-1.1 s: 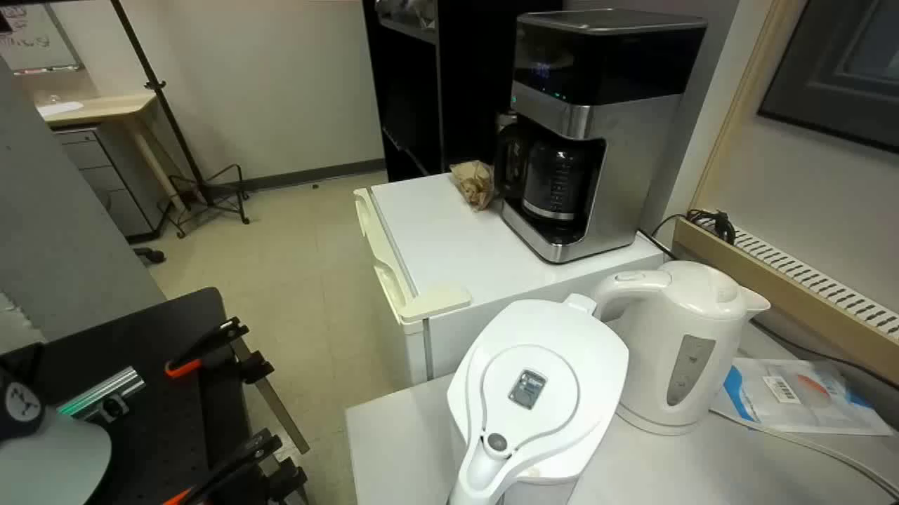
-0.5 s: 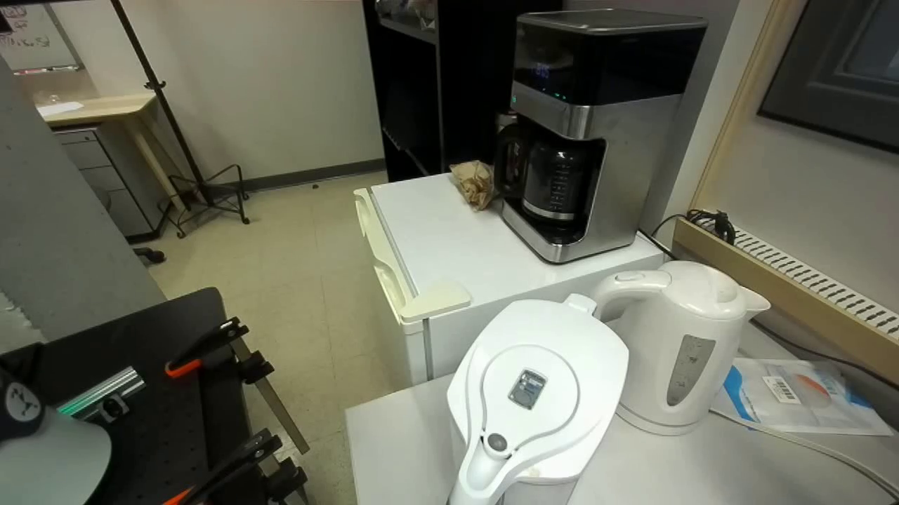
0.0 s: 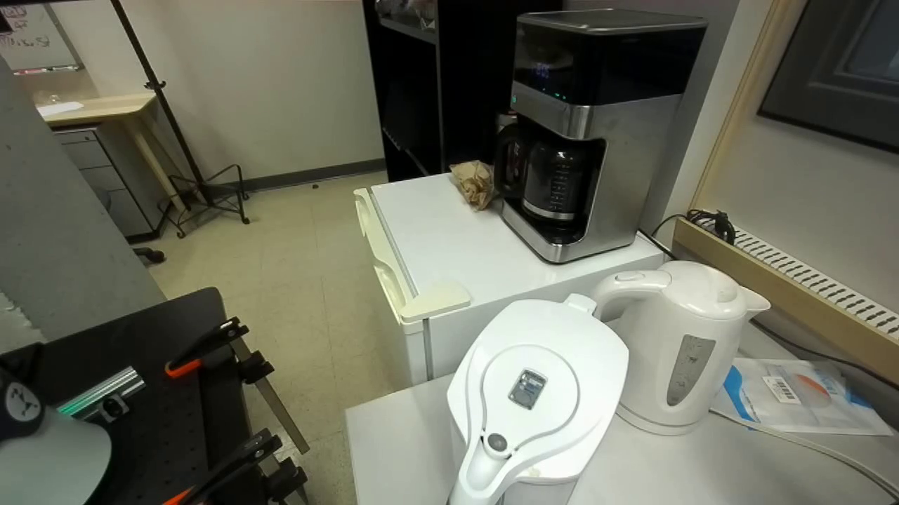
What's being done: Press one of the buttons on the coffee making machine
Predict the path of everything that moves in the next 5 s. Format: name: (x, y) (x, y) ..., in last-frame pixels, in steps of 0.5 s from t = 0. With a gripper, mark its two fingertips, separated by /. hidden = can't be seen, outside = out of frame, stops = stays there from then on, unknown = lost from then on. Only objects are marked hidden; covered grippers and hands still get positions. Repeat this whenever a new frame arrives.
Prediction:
black robot gripper: outside outside (315, 22)/(305, 25) (408, 49)/(399, 52) (473, 70)/(466, 72) (500, 82)/(493, 83) (524, 81)/(518, 83) (538, 88)/(532, 89) (551, 104)/(544, 105) (556, 108)/(549, 109) (559, 108)/(552, 110)

